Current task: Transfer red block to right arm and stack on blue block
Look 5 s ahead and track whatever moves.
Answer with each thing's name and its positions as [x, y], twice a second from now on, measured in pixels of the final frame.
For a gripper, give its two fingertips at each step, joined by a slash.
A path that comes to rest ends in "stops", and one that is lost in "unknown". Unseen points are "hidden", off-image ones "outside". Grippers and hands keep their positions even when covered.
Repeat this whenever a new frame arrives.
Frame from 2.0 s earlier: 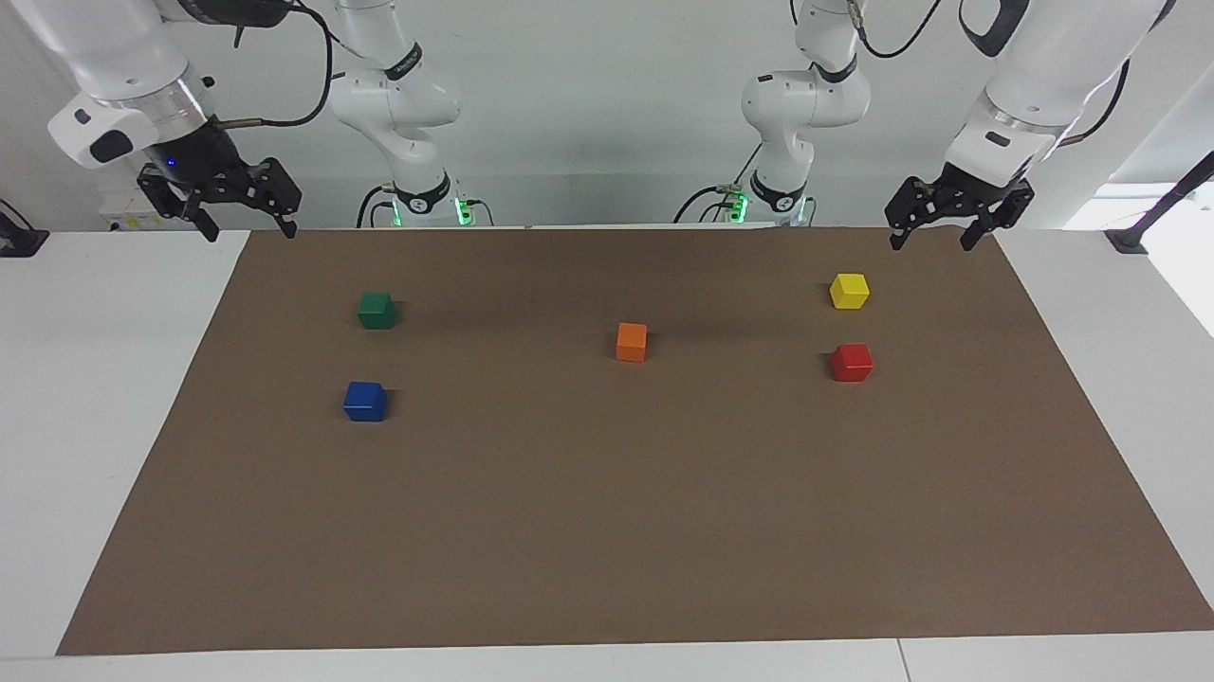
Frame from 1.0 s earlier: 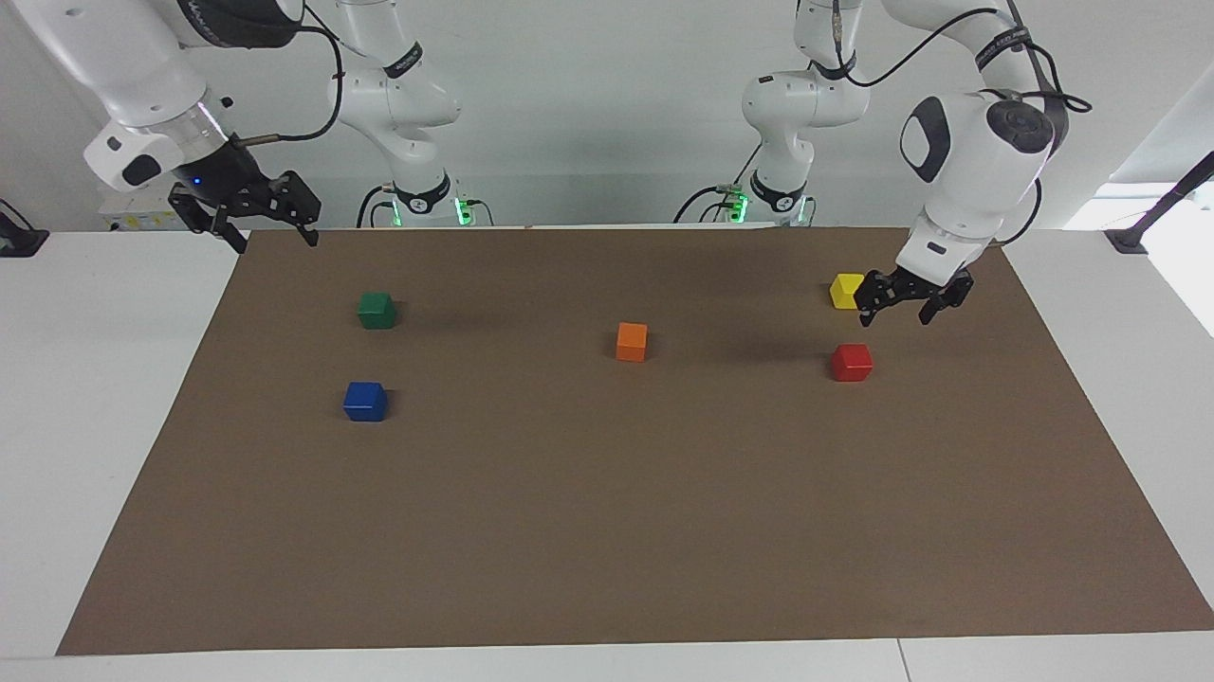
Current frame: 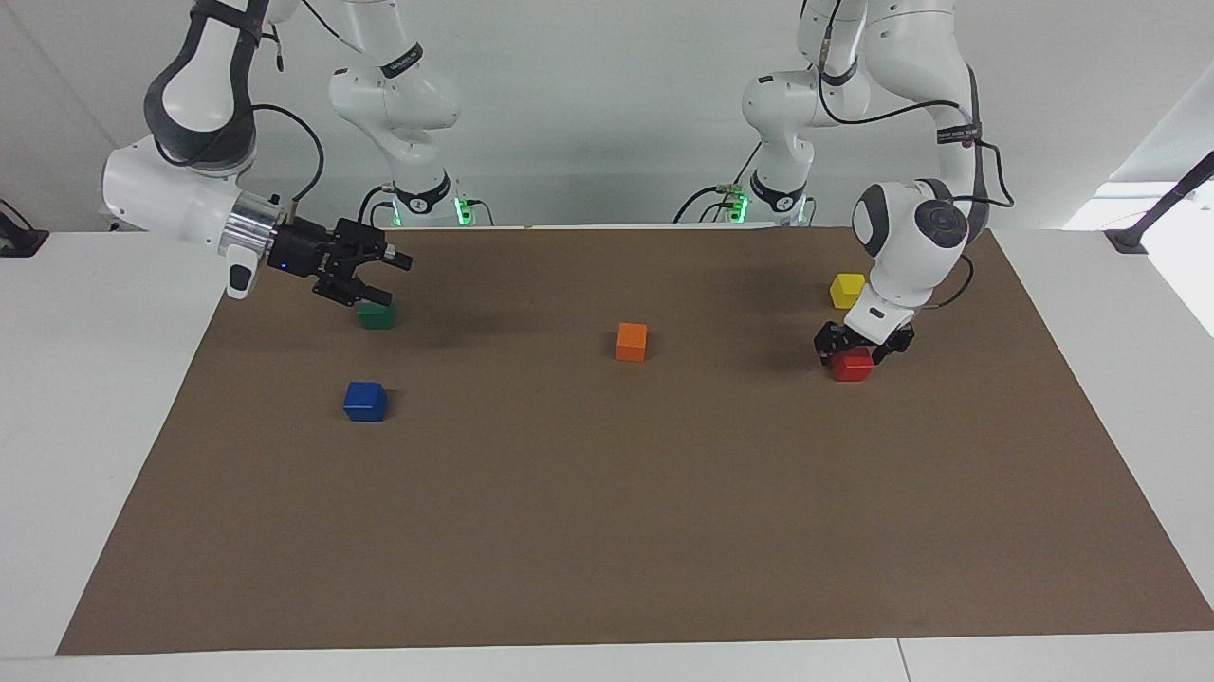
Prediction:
red block: [852, 362] [840, 341] [769, 280] [623, 196] [571, 189] [557, 190] [555, 194] [559, 195] [573, 201] [573, 199] [540, 212]
robot's left gripper: [825, 363]/[873, 362] [831, 356]/[857, 351] [748, 281]/[770, 267] [612, 209]/[621, 185] [557, 208]/[556, 181] [551, 209]/[549, 182] [552, 213]/[548, 187] [553, 212]/[550, 186] [613, 230]/[595, 187] [714, 280]/[698, 239] [817, 305]/[813, 271]
robot's right gripper: [393, 300]/[412, 266] [445, 276]/[443, 233] [508, 233]/[481, 184] [529, 208]/[482, 169] [553, 202]/[506, 173] [569, 221]/[521, 197] [579, 212]/[539, 191] [579, 208]/[551, 193] [584, 216]/[557, 199] [584, 214]/[559, 196] [547, 235]/[531, 214]

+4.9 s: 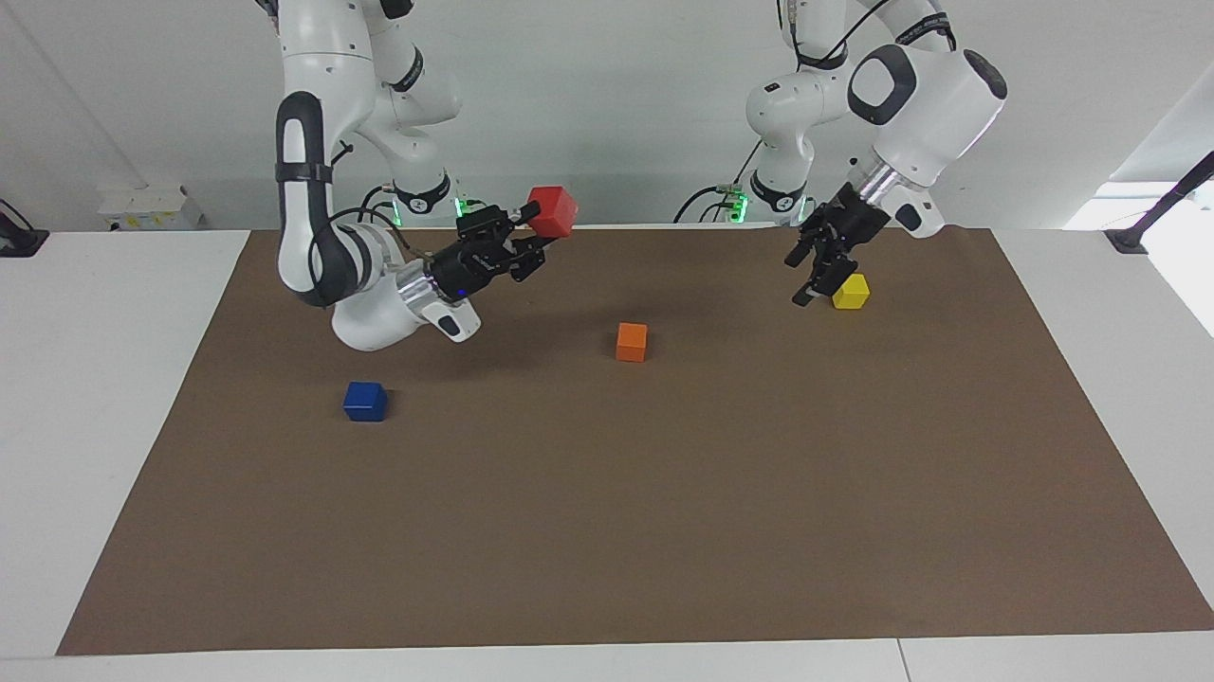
red block: [550, 210] [492, 223] [436, 265] [384, 294] [359, 316] [350, 340] [352, 361] [354, 379] [357, 386] stops
robot's left gripper: [799, 303]/[791, 267] [865, 297]/[892, 271] [920, 266]/[976, 249] [930, 294]/[989, 277] [881, 274]/[943, 261] stops
robot's right gripper: [560, 228]/[540, 207] [493, 241]/[495, 218] [430, 275]/[452, 259] [366, 305]/[398, 295] [340, 317]/[372, 309] [329, 350]/[362, 342] [331, 370]/[364, 363] [332, 387]/[365, 382] [337, 393]/[370, 389] stops

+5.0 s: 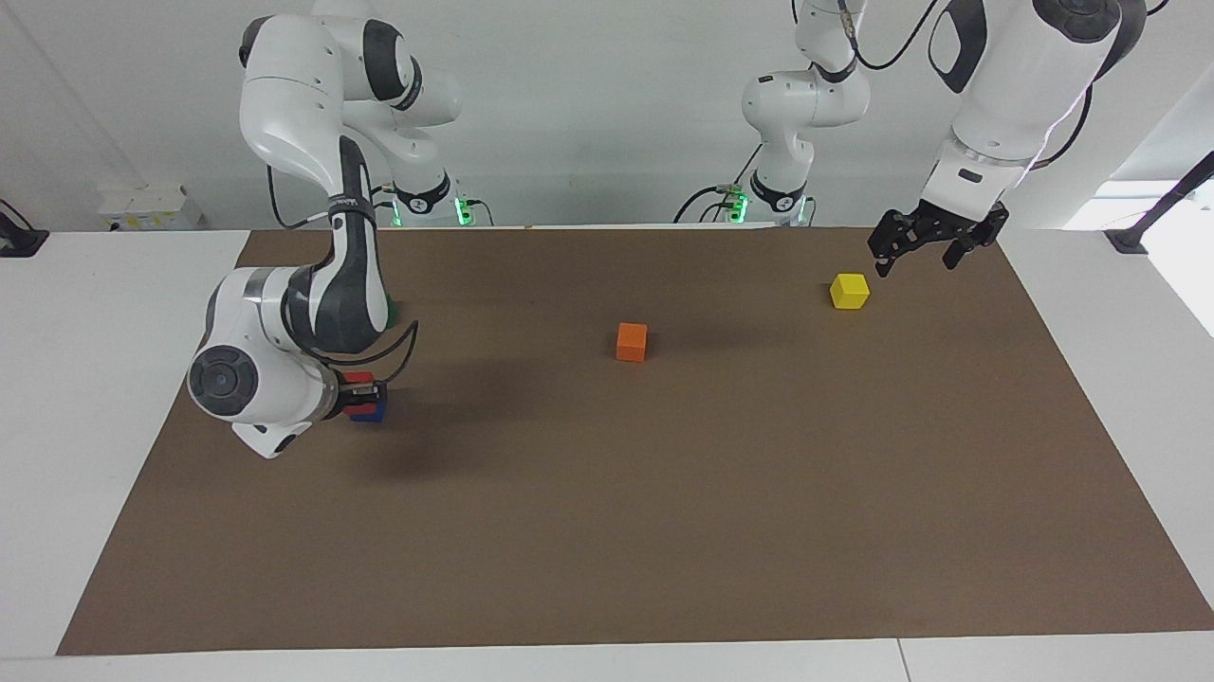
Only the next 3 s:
robot's right gripper: [337, 401]/[374, 397] [323, 401]/[378, 396] [292, 384]/[353, 378] [239, 322]/[313, 315] [229, 251]/[303, 243] stops

